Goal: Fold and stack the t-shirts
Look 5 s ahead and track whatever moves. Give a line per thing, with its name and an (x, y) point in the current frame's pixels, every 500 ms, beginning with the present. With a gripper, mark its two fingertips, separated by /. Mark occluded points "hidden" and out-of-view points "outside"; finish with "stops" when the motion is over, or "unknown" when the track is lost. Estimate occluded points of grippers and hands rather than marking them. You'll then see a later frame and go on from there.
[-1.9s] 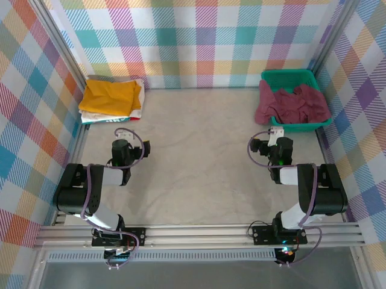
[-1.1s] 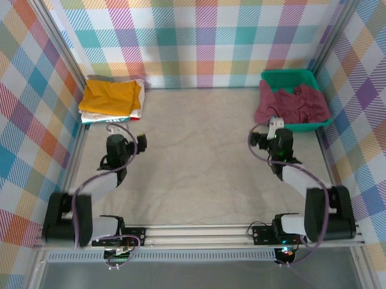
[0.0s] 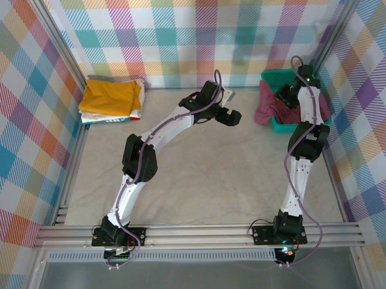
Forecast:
maroon t-shirt: (293, 105) (292, 105) (292, 105) (291, 105) (291, 105) (291, 105) (291, 105) (290, 104) (288, 97) (284, 78) (256, 79)
robot's left gripper: (220, 110)/(237, 118) (219, 113)/(237, 120) (219, 113)/(237, 120) (219, 111)/(237, 118) (216, 94)/(235, 101) (213, 106)/(232, 112) (213, 108)/(231, 114) (211, 110)/(230, 116) (210, 112)/(229, 118) (203, 99)/(223, 106) (188, 100)/(209, 109)
robot's right gripper: (277, 98)/(284, 104) (278, 100)/(291, 109) (280, 105)/(287, 111) (284, 92)/(284, 93) (286, 63)/(294, 69) (269, 95)/(280, 103) (271, 101)/(272, 102) (273, 101)/(273, 101) (283, 83)/(283, 84) (305, 37)/(305, 37) (278, 25)/(278, 25)

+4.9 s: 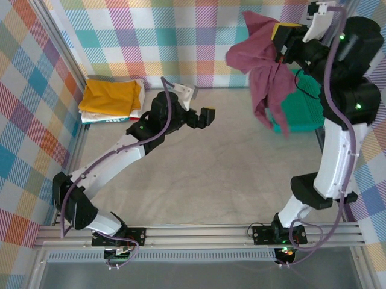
maroon t-shirt: (267, 66) (215, 129) (208, 147) (207, 148) (206, 149) (206, 149) (199, 153) (186, 149) (193, 141) (243, 168) (263, 179)
robot's left gripper: (191, 100)/(212, 109) (157, 111)/(180, 118) (170, 159)/(189, 166) (167, 181)/(182, 182) (175, 185)/(180, 185) (167, 176)/(167, 176) (148, 167)/(149, 167) (125, 147)/(125, 147) (108, 122)/(109, 122) (74, 114)/(74, 114) (180, 164)/(189, 169)
robot's right gripper: (277, 26)/(278, 26) (232, 54)/(234, 54) (223, 95)/(234, 97) (215, 112)/(225, 113) (192, 104)/(203, 103) (197, 107)/(204, 105) (207, 105)/(207, 105) (228, 97)/(228, 97) (263, 101)/(263, 101) (291, 128)/(292, 128) (260, 117)/(260, 117)

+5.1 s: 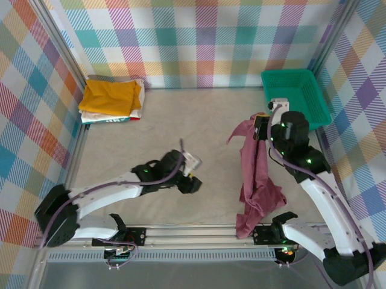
maroon t-shirt: (258, 176) (267, 175) (276, 164) (270, 158) (233, 151) (225, 165) (207, 145) (197, 134) (197, 134) (196, 134) (194, 137)
robot's left gripper: (191, 175)/(200, 182) (240, 195)/(244, 212) (249, 207)/(251, 221) (222, 190)/(223, 190) (160, 137)/(160, 137) (141, 138)/(142, 138) (135, 92)/(137, 93) (132, 122)/(147, 122) (134, 165)/(146, 161) (132, 186)/(142, 181) (133, 185)/(133, 185)
robot's right gripper: (259, 116)/(259, 116) (290, 107)/(290, 107) (304, 96)/(304, 96) (299, 99)/(299, 99) (295, 110)/(295, 110) (301, 124)/(301, 124) (266, 74)/(272, 76) (251, 97)/(264, 99) (245, 153)/(254, 157) (261, 162)/(271, 170) (256, 170)/(262, 177)

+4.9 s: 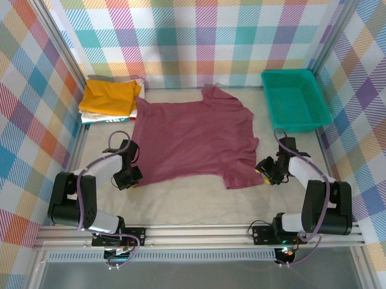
maroon t-shirt: (194, 137) (194, 137) (201, 144) (201, 146) (200, 147) (200, 147) (201, 149) (202, 150) (202, 151) (202, 151) (201, 146)
robot's left gripper: (133, 185)/(133, 185) (135, 180)/(135, 180) (131, 177)/(131, 177) (123, 170)/(133, 162) (155, 127)/(161, 124) (162, 130)/(168, 127) (165, 132)/(171, 129) (151, 144)/(162, 139) (155, 110)/(163, 107) (157, 118)/(163, 115) (159, 107)/(166, 103)
robot's right gripper: (258, 171)/(264, 178) (257, 174)/(257, 174) (268, 181)/(268, 181) (266, 155)/(274, 163) (223, 100)/(226, 101) (223, 99)/(223, 99) (229, 101)/(229, 101) (237, 98)/(237, 98) (230, 79)/(231, 79) (242, 100)/(243, 100) (249, 105)/(253, 107)

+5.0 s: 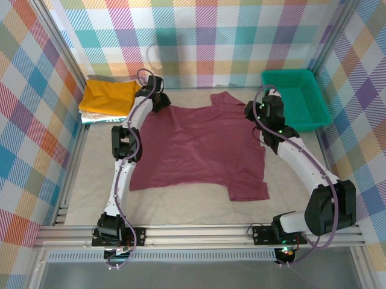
robot's left gripper: (159, 107)/(166, 103) (132, 117)/(145, 111) (124, 193)/(135, 186) (131, 190)/(140, 183) (131, 192)/(139, 187) (131, 188)/(132, 187) (132, 185)/(133, 185) (133, 183)/(134, 183) stops
robot's right gripper: (249, 104)/(253, 106) (250, 138)/(259, 142) (255, 172)/(262, 179) (260, 173)/(267, 181) (262, 177)/(270, 186) (262, 184)/(269, 193) (259, 195)/(267, 204) (257, 194)/(261, 198) (261, 194)/(261, 194) (265, 191)/(265, 191) (266, 192)/(266, 192)

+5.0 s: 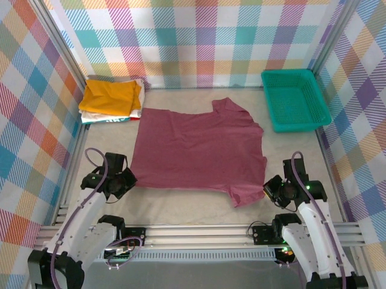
maroon t-shirt: (201, 151) (202, 143) (201, 142) (200, 139) stops
robot's left gripper: (131, 183)/(131, 183) (134, 164)/(134, 164) (133, 159)/(133, 158) (135, 150)/(135, 150) (124, 140)/(135, 134) (133, 162)/(142, 158) (133, 161)/(142, 157) (131, 161)/(141, 157) (131, 160)/(141, 156) (132, 164)/(141, 159) (136, 152)/(145, 148)
robot's right gripper: (266, 192)/(266, 192) (263, 165)/(263, 165) (261, 155)/(261, 155) (258, 142)/(259, 142) (250, 121)/(254, 125) (238, 159)/(244, 164) (236, 157)/(239, 161) (239, 144)/(239, 144) (230, 129)/(230, 129) (224, 123)/(227, 125) (232, 138)/(235, 140)

